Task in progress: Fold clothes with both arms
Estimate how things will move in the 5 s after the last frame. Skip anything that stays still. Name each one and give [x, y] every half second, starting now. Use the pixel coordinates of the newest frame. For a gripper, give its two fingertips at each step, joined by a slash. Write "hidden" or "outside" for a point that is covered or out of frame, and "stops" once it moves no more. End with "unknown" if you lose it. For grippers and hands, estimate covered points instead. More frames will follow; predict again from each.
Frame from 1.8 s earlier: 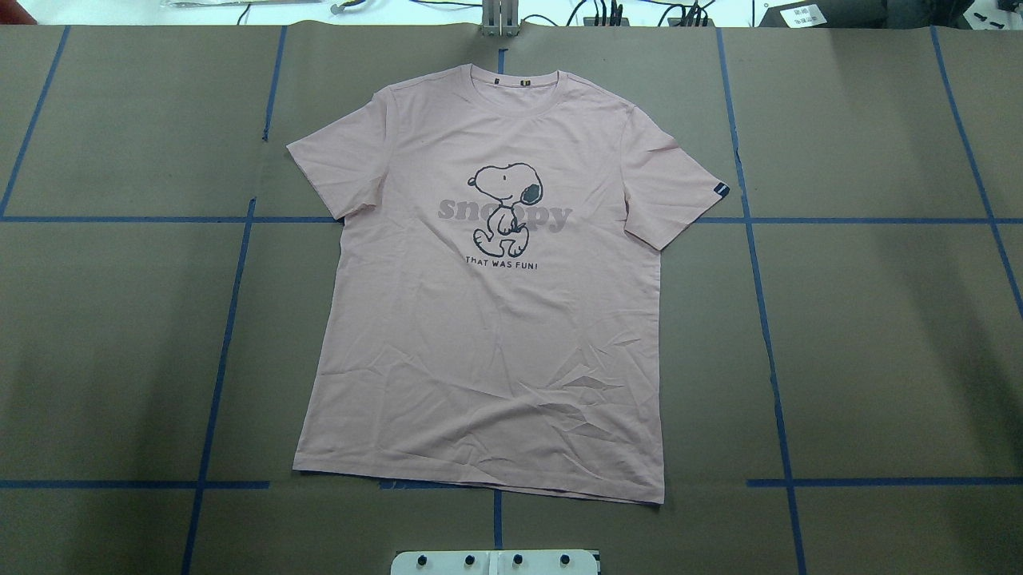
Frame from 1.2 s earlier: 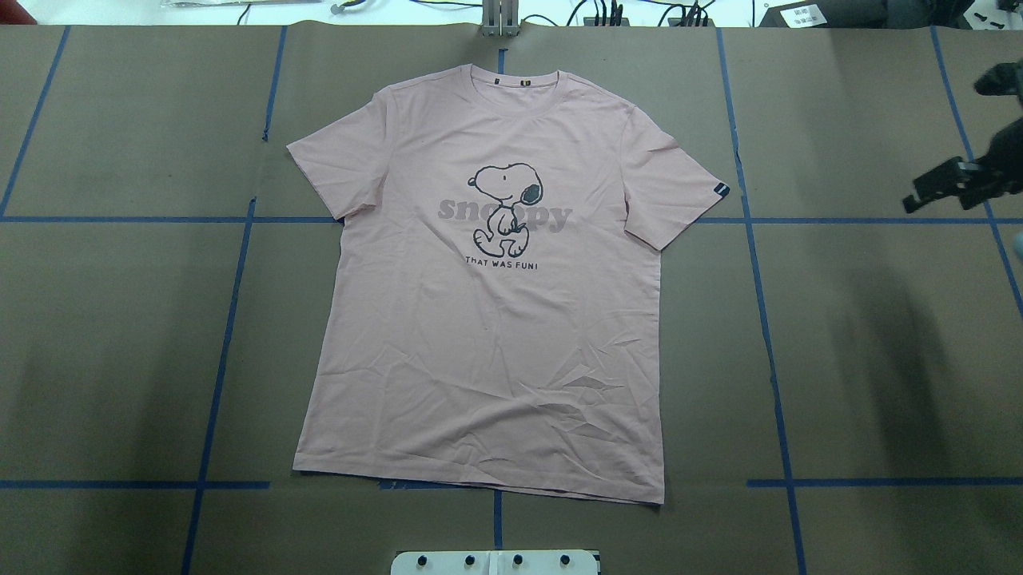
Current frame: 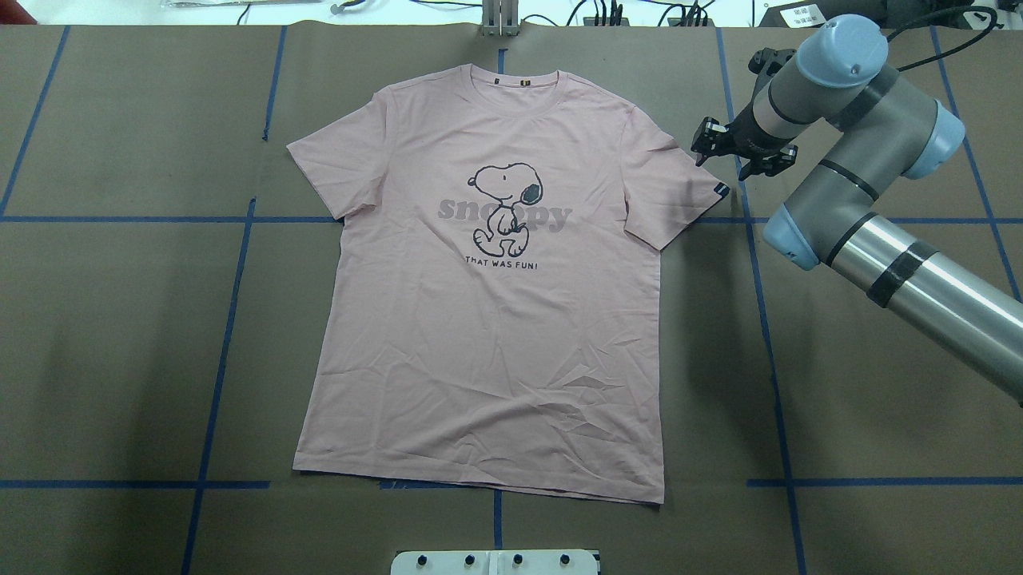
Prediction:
robot's left gripper: outside outside outside outside outside outside outside [137, 143]/[185, 139] [240, 155]/[291, 152] [264, 145]/[309, 146] [272, 147]/[302, 148]
robot's right gripper: [696, 163]/[738, 177] [699, 174]/[732, 185] [717, 183]/[720, 184] [691, 174]/[692, 175] [618, 161]/[619, 162] [606, 153]/[607, 154] [594, 133]/[614, 141] [597, 113]/[647, 134] [623, 129]/[675, 152] [630, 134]/[683, 156] [632, 135]/[684, 158]

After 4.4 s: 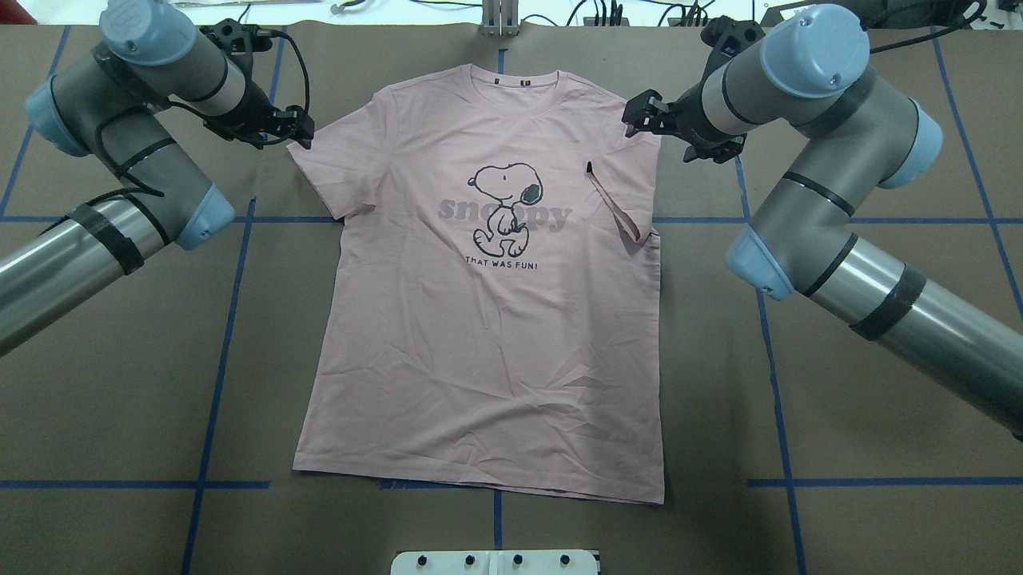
robot's left gripper: [262, 146]/[309, 145] [272, 147]/[302, 147] [277, 148]/[301, 149] [302, 141]/[302, 141] [348, 142]/[349, 142] [402, 138]/[402, 138] [417, 129]/[417, 129] [422, 141]/[445, 136] [397, 190]/[431, 182] [336, 235]/[373, 227] [330, 238]/[367, 230]
robot's right gripper: [629, 133]/[681, 155] [632, 135]/[684, 158] [632, 135]/[684, 157] [631, 136]/[684, 158] [630, 140]/[683, 161] [631, 141]/[683, 163] [631, 141]/[683, 162] [624, 145]/[677, 166] [572, 207]/[625, 235] [569, 370]/[622, 402] [607, 456]/[654, 493]

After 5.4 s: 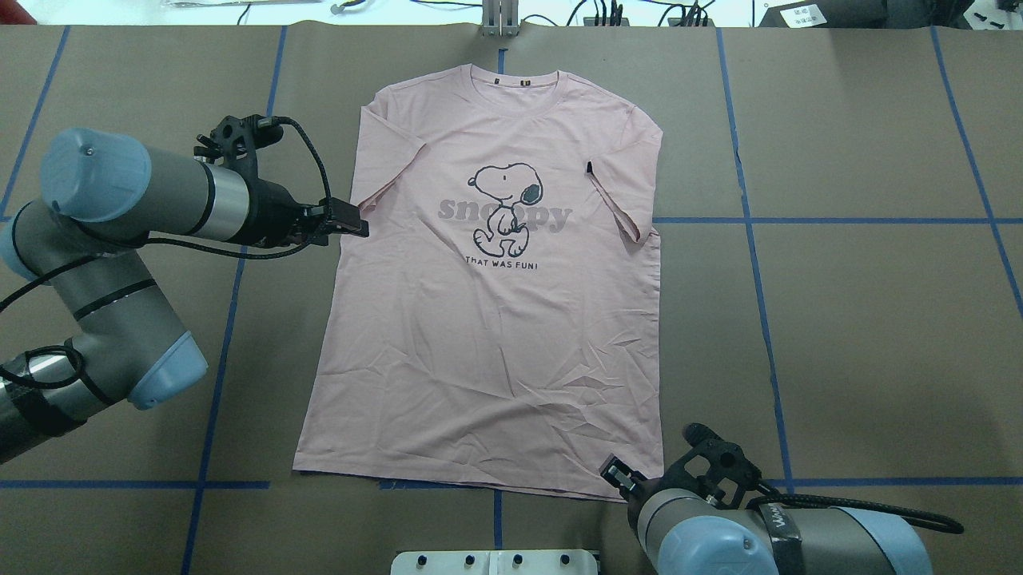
robot's left gripper: [330, 238]/[367, 229] [330, 237]/[368, 229] [330, 237]/[368, 228] [330, 237]/[369, 228] [329, 237]/[368, 227] [293, 287]/[333, 270] [287, 381]/[332, 363] [282, 455]/[326, 438] [287, 470]/[326, 451] [284, 472]/[322, 454] [294, 468]/[314, 458]
robot's right gripper: [618, 472]/[660, 507] [623, 475]/[662, 508] [631, 477]/[666, 506] [642, 482]/[667, 503] [650, 494]/[651, 495] stops

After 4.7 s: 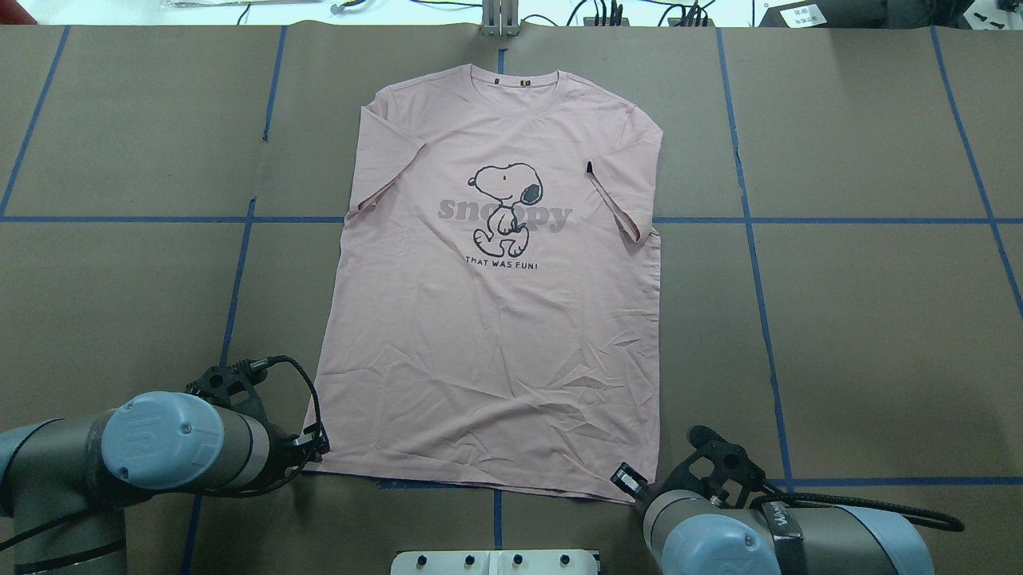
pink Snoopy T-shirt: [492, 287] [493, 288] [498, 293] [506, 323] [504, 307] [501, 261] [497, 229] [496, 223] stops
robot's left gripper: [284, 472]/[321, 454] [304, 463]/[305, 463] [317, 472]/[318, 472] [331, 530]/[332, 529] [329, 472]/[330, 472] [327, 303]/[328, 303] [305, 218]/[306, 218] [305, 194]/[306, 194] [310, 171]/[310, 171] [319, 160]/[320, 160] [339, 155]/[340, 155]
robot's right gripper: [645, 492]/[646, 493] [646, 493]/[647, 494] [656, 491]/[657, 492] [689, 507]/[690, 508] [680, 440]/[681, 441] [645, 286]/[646, 287] [671, 199]/[672, 199] [674, 170]/[676, 171] [658, 141]/[659, 141] [648, 137]/[649, 138] [645, 142]/[645, 143]

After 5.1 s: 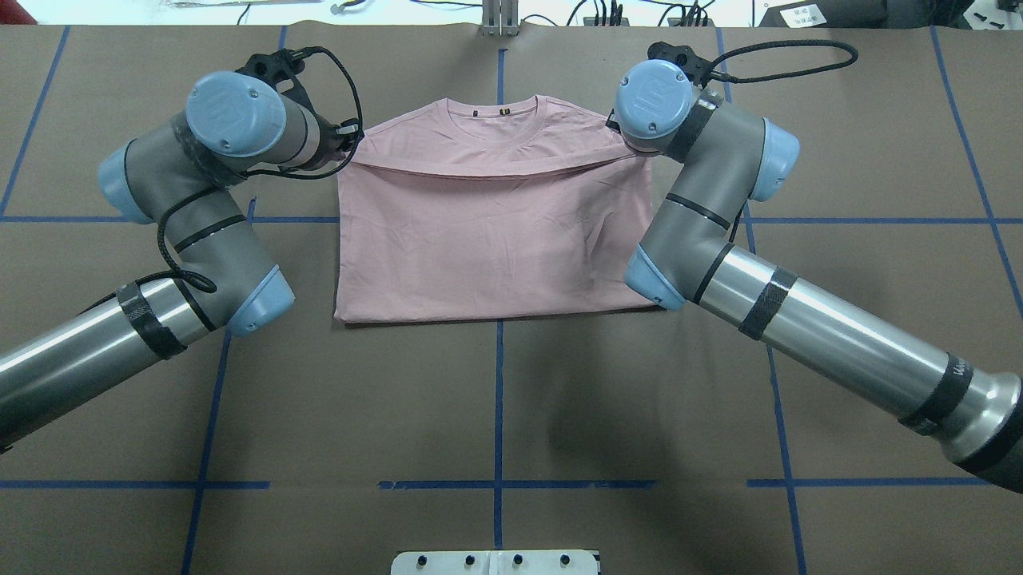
pink Snoopy T-shirt: [497, 216] [498, 215] [498, 215] [499, 214] [499, 214] [499, 214] [499, 214] [499, 214] [520, 243] [548, 293] [565, 344]
robot's left gripper: [339, 154]/[340, 154] [336, 154]/[337, 154] [333, 158]/[336, 157] [312, 166]/[353, 147] [316, 164]/[365, 140] [311, 169]/[360, 146] [313, 170]/[361, 146] [314, 169]/[362, 146] [318, 167]/[367, 143] [358, 193]/[406, 164] [383, 261]/[429, 228]
robot's right gripper: [645, 144]/[646, 144] [640, 143]/[641, 143] [640, 145]/[642, 146] [616, 133]/[653, 151] [628, 201]/[677, 229] [632, 246]/[674, 275] [637, 265]/[673, 289] [654, 282]/[660, 286] [667, 330]/[668, 330] [674, 482]/[674, 482] [669, 502]/[699, 520]

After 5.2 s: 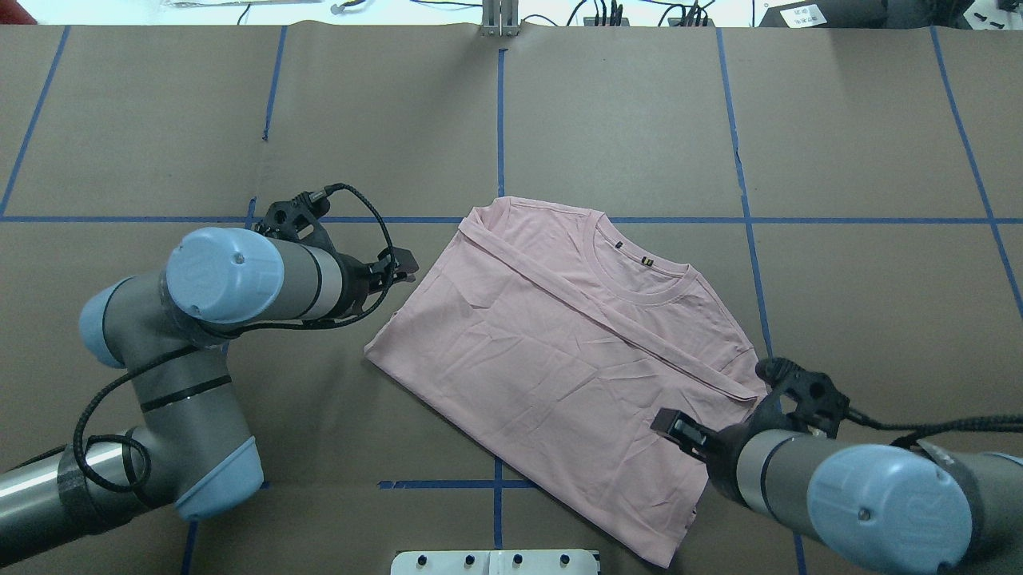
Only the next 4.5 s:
pink Snoopy T-shirt: [572, 367] [572, 367] [572, 367] [572, 367] [569, 366] [534, 339] [489, 293] [467, 264] stops
robot's left gripper: [364, 302]/[413, 272] [359, 341]/[403, 318] [362, 348]/[397, 330] [363, 351]/[388, 338] [365, 350]/[365, 350] [348, 255]/[348, 255] [359, 123]/[360, 123] [358, 93]/[382, 83] [333, 119]/[360, 108] [333, 130]/[359, 118]
robot's right gripper: [664, 434]/[712, 464] [661, 361]/[721, 396] [654, 358]/[713, 392] [647, 357]/[706, 391] [642, 351]/[700, 385] [633, 335]/[691, 372] [632, 333]/[689, 370] [602, 330]/[658, 367] [538, 357]/[589, 398] [527, 373]/[564, 407]

